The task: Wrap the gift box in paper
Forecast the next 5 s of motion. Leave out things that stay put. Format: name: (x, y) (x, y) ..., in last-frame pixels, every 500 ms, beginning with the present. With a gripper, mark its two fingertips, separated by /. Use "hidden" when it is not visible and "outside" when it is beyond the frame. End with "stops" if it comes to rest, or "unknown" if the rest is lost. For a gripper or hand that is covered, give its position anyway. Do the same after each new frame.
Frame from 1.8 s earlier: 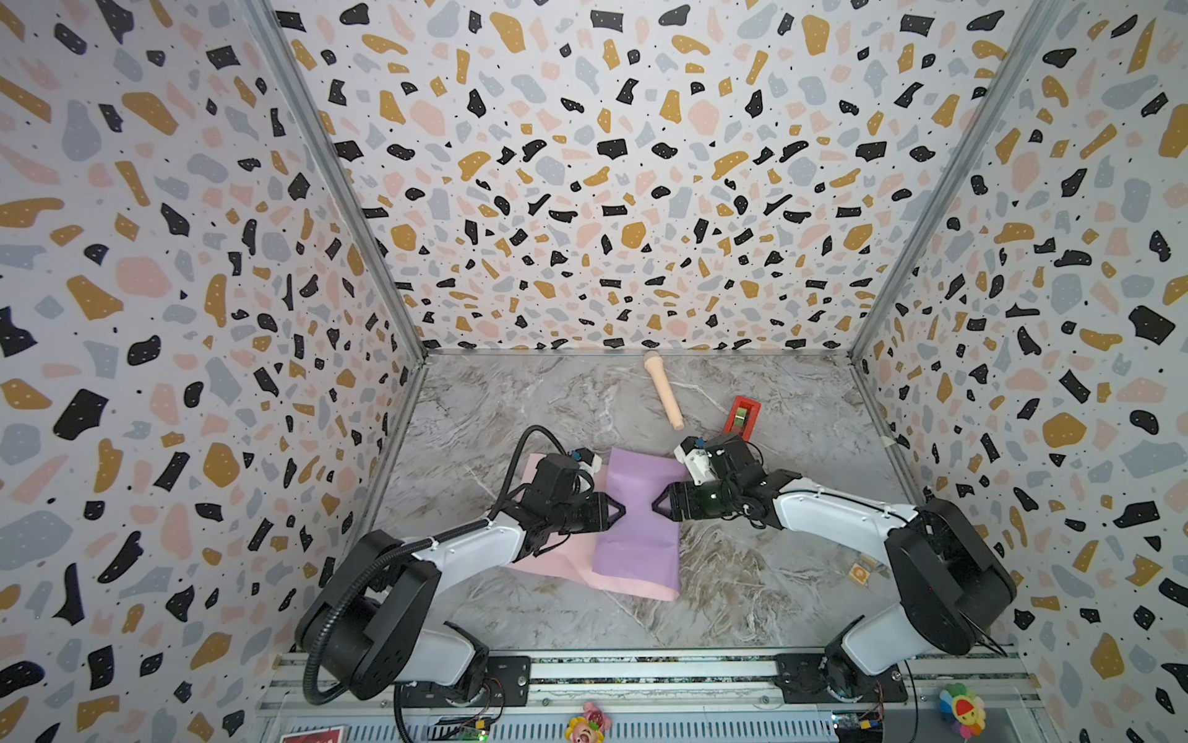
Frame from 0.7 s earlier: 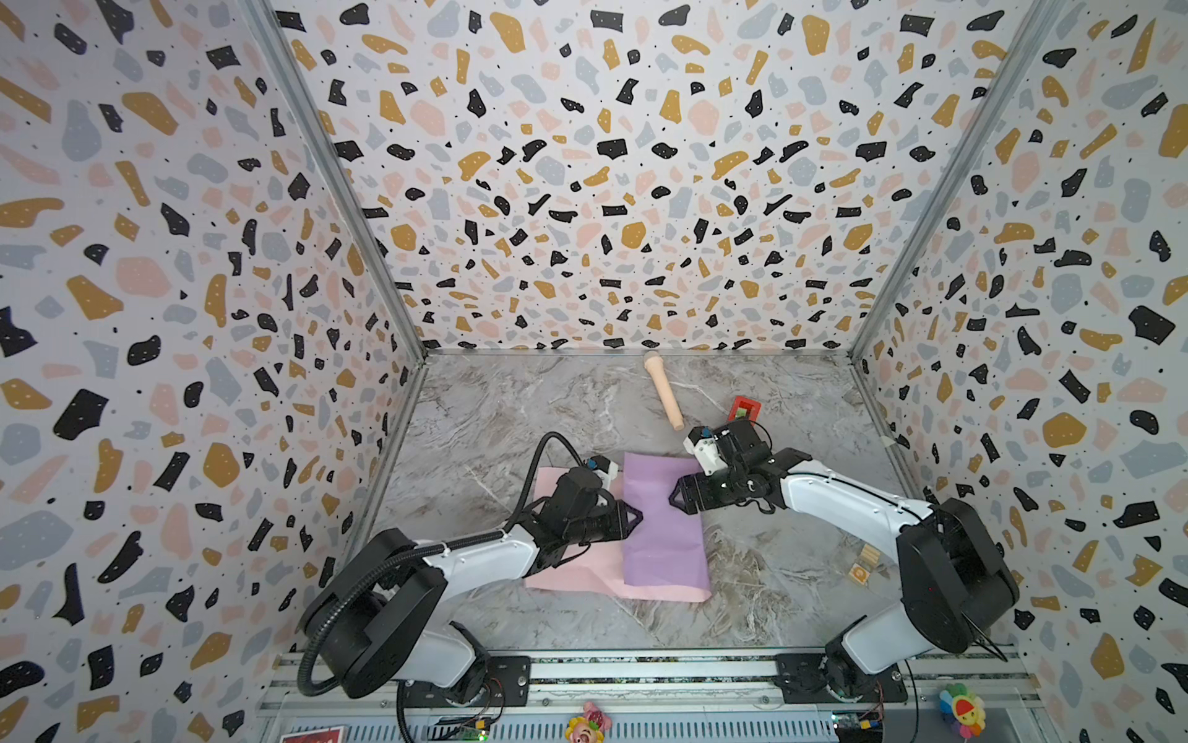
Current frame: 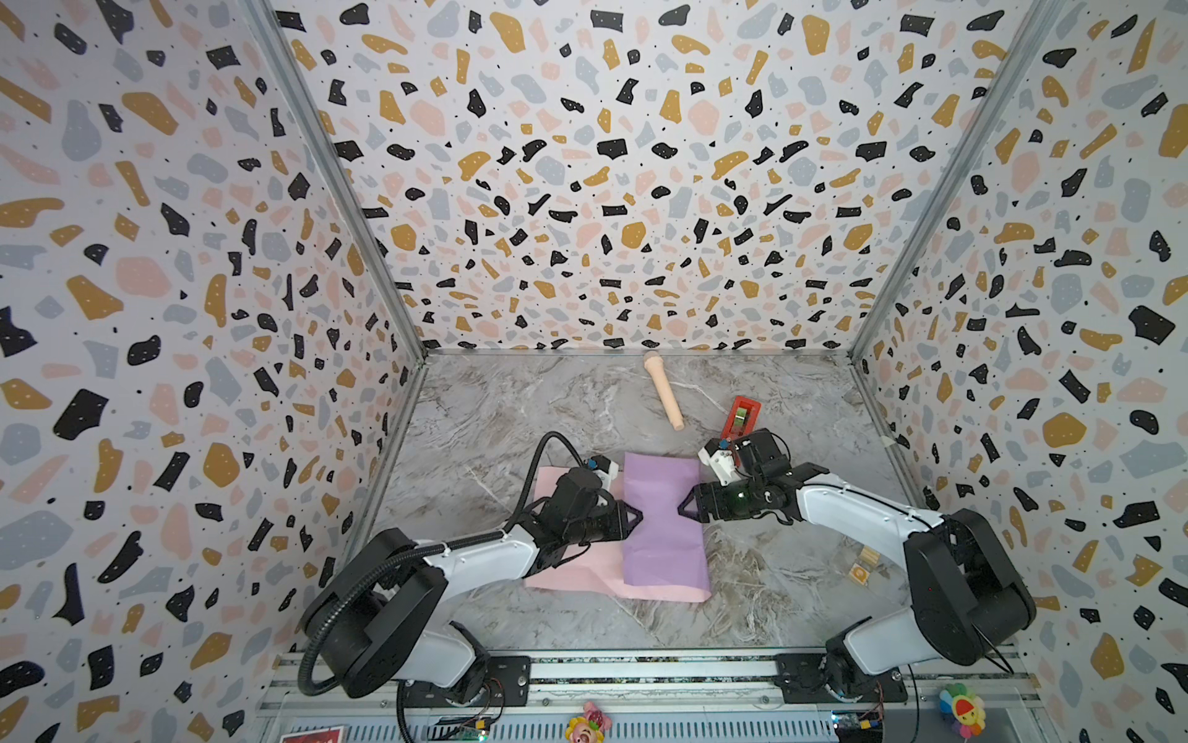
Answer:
purple and pink wrapping paper: (622, 528) (622, 528) (622, 528) (622, 528) (622, 528) (622, 528) (623, 527) (625, 526) (622, 526) (640, 526) (652, 529)
robot's left gripper: (634, 517)/(641, 517) (628, 518)/(643, 516) (576, 503)/(610, 500) (518, 547)/(552, 530) (524, 560)/(558, 542) (544, 536)/(574, 523) (539, 522)/(565, 507) (550, 503)/(562, 498) (551, 508)/(553, 507) (581, 494)/(581, 494) (612, 492)/(612, 492)

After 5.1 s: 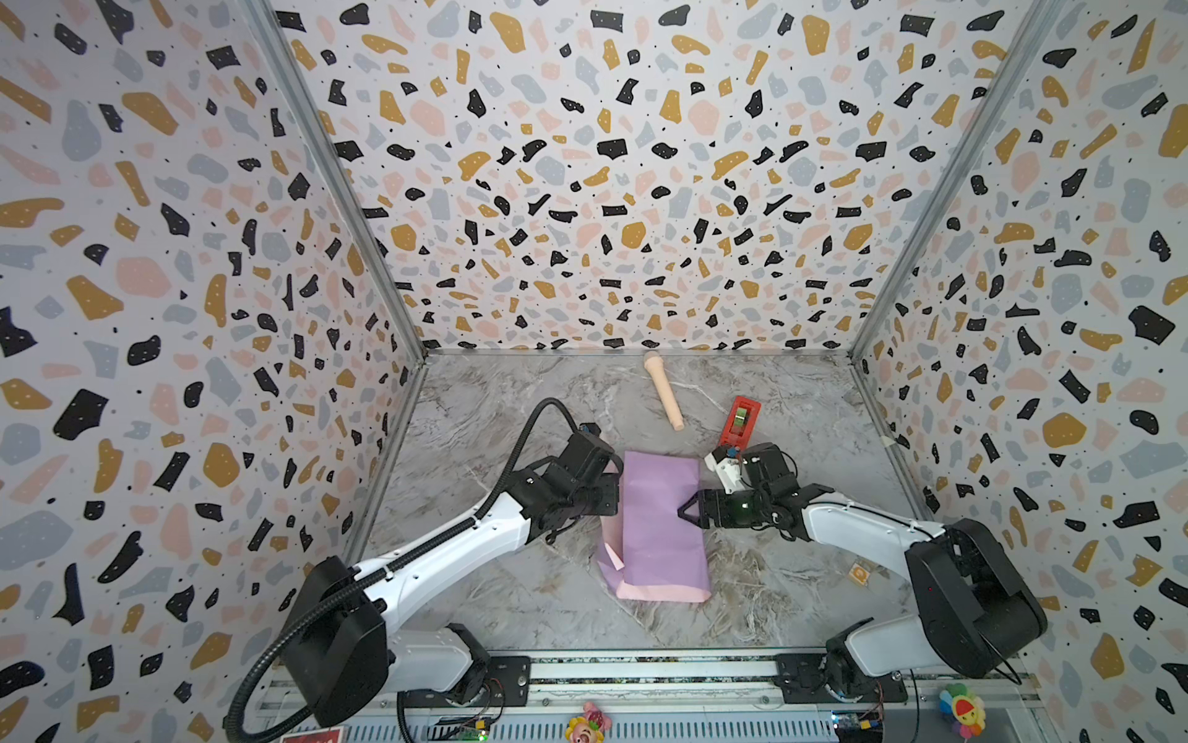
robot's left gripper: (609, 489)/(609, 489) (598, 483)/(598, 483) (613, 493)/(613, 493) (626, 505)/(626, 505) (615, 502)/(615, 502) (614, 496)/(614, 496) (641, 509)/(641, 509) (651, 512)/(651, 512) (655, 514)/(655, 514) (661, 507)/(661, 507) (654, 514)/(654, 514)

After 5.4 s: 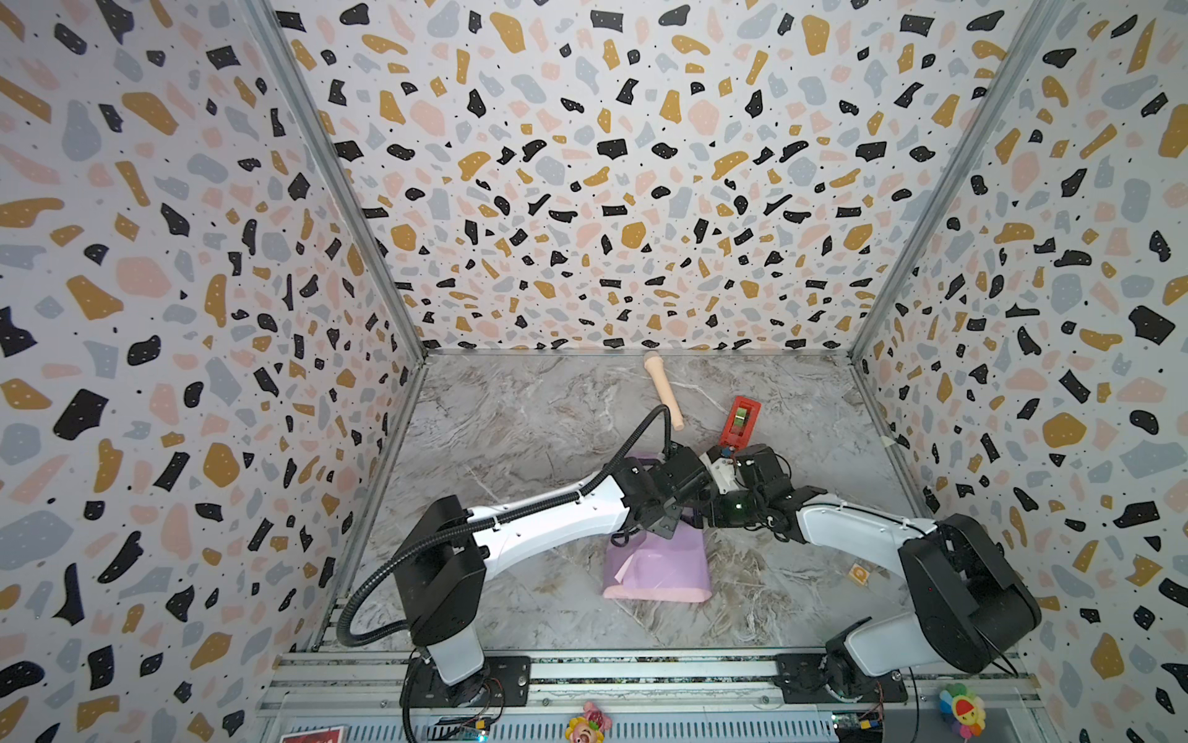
robot's left gripper: (655, 510)/(655, 510) (652, 513)/(652, 513) (654, 507)/(654, 507) (661, 507)/(661, 507) (658, 509)/(658, 509) (651, 502)/(651, 502) (632, 492)/(632, 492) (642, 499)/(642, 499) (652, 504)/(652, 504) (658, 509)/(658, 509) (666, 508)/(666, 508)

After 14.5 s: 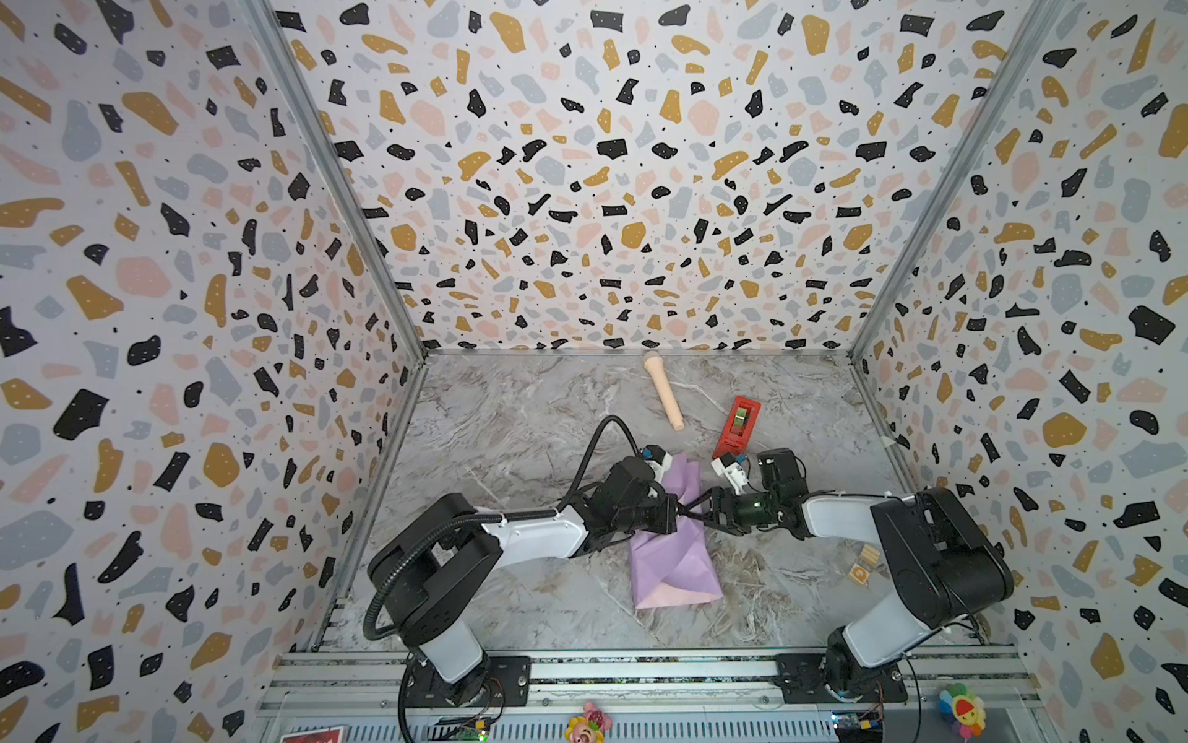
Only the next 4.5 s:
robot's left gripper: (685, 511)/(685, 511) (684, 511)/(688, 512) (684, 510)/(695, 512) (685, 510)/(701, 513) (685, 508)/(709, 514) (685, 508)/(711, 514) (684, 507)/(711, 512) (665, 495)/(696, 499) (619, 505)/(652, 504) (623, 514)/(656, 517)
robot's right gripper: (684, 511)/(699, 520) (684, 511)/(699, 520) (685, 509)/(702, 519) (707, 483)/(725, 495) (706, 480)/(726, 491) (684, 487)/(706, 496) (688, 494)/(709, 501) stops

